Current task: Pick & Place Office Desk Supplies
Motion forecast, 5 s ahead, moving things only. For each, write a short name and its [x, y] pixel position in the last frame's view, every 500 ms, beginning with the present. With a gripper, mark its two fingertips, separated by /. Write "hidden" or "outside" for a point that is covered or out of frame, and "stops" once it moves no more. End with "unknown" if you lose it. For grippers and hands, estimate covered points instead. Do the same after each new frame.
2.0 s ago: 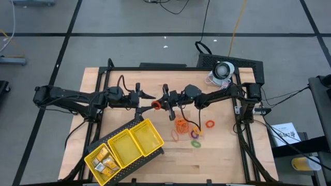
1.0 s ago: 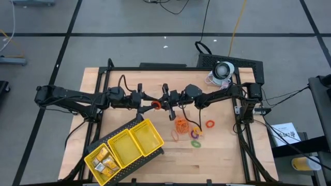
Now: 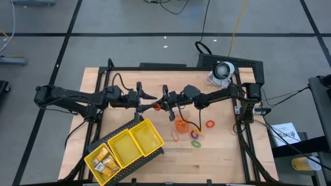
red coil hair tie: [156, 106] [156, 106] [156, 106] [156, 107] [155, 107] [145, 115] [119, 141] [124, 148] stops
robot's left gripper: [157, 99]/[157, 105] [157, 100]/[157, 106] [157, 102]/[157, 105] [157, 104]/[157, 104] [155, 104]/[155, 105] [147, 113]/[147, 113] [118, 141]/[117, 142] [126, 142]/[121, 147] [128, 124]/[123, 132] [135, 105]/[134, 113] [140, 99]/[140, 107]
robot's right gripper: [152, 105]/[152, 105] [152, 105]/[152, 104] [152, 105]/[152, 104] [152, 105]/[152, 104] [156, 107]/[154, 99] [168, 107]/[166, 97] [170, 108]/[168, 98] [170, 108]/[168, 99] [186, 120]/[184, 111] [208, 126]/[212, 119] [213, 124]/[218, 118]

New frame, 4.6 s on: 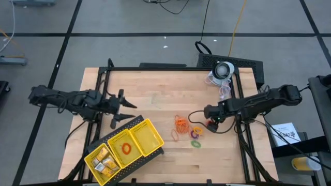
red coil hair tie: [210, 124] [209, 124] [198, 114] [197, 114] [196, 113] [197, 111] [187, 105] [184, 98] [176, 96] [167, 97] [165, 98]
robot's left gripper: [137, 108]/[135, 116] [140, 98]/[140, 106] [140, 96]/[140, 104] [139, 96]/[140, 104] [139, 96]/[140, 104] [139, 96]/[140, 104] [144, 98]/[145, 105] [155, 95]/[156, 102] [162, 99]/[162, 106] stops
robot's right gripper: [211, 126]/[216, 120] [212, 123]/[218, 117] [198, 113]/[203, 107] [198, 115]/[201, 108] [198, 113]/[202, 108] [199, 111]/[199, 110] [188, 105]/[188, 105] [186, 98]/[186, 97] [176, 96]/[177, 95] [167, 97]/[167, 96] [165, 97]/[165, 96]

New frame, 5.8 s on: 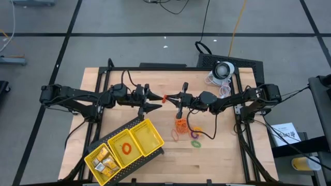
red coil hair tie: [164, 99] [164, 99] [165, 98] [159, 99] [142, 115] [126, 144] [130, 148] stops
robot's left gripper: [163, 99]/[162, 106] [165, 99]/[165, 106] [165, 99]/[165, 100] [160, 96]/[160, 97] [132, 122]/[132, 122] [123, 147]/[123, 147] [128, 153]/[128, 153] [128, 151]/[128, 152] stops
robot's right gripper: [165, 97]/[165, 97] [165, 97]/[165, 97] [165, 98]/[165, 97] [177, 99]/[179, 92] [190, 97]/[192, 90] stops

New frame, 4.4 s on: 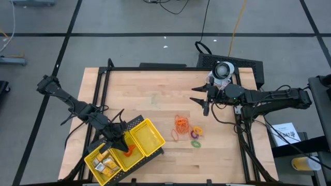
red coil hair tie: [131, 147] [132, 147] [132, 146] [132, 146] [132, 146] [132, 146] [131, 147] [126, 148] [124, 144] stops
robot's left gripper: [128, 151]/[128, 151] [129, 150]/[129, 151] [129, 150]/[129, 151] [129, 150]/[129, 151] [129, 151]/[128, 151] [129, 150]/[129, 151] [127, 152]/[126, 153] [126, 149]/[122, 154] [125, 143]/[121, 148] [125, 127]/[121, 134] [122, 130]/[121, 134]

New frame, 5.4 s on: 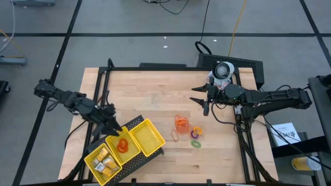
robot's left gripper: [122, 131]/[119, 135] [120, 125]/[120, 129] [121, 128]/[121, 133] [124, 133]/[121, 138] [124, 126]/[121, 132] [132, 107]/[131, 115] [135, 93]/[135, 101] [136, 88]/[137, 94] [135, 86]/[137, 92] stops
robot's right gripper: [190, 97]/[192, 90] [190, 98]/[192, 90] [190, 97]/[192, 90] [190, 97]/[192, 90] [190, 97]/[192, 89] [190, 95]/[191, 88] [187, 105]/[188, 97] [196, 131]/[196, 124] [202, 135]/[201, 128] [199, 134]/[198, 131] [197, 130]/[197, 130]

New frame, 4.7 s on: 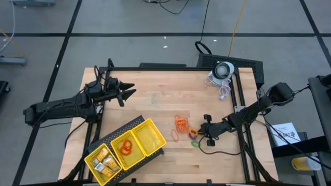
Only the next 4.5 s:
yellow coil hair tie: [193, 132] [193, 132] [193, 131] [192, 131] [192, 130] [190, 123] [186, 111] [177, 104] [164, 104] [164, 102]
robot's left gripper: [134, 85]/[136, 90] [135, 85]/[136, 90] [136, 87]/[138, 92] [137, 87]/[139, 92] [137, 87]/[139, 92] [137, 88]/[139, 92] [140, 90]/[139, 97] [158, 95]/[158, 103] [163, 94]/[163, 103] [164, 98]/[163, 107]
robot's right gripper: [198, 133]/[198, 132] [195, 129]/[195, 128] [195, 135]/[194, 129] [196, 134]/[196, 129] [195, 135]/[194, 132] [194, 130]/[194, 129] [188, 111]/[188, 111] [177, 108]/[177, 108] [166, 106]/[166, 106] [166, 104]/[166, 104]

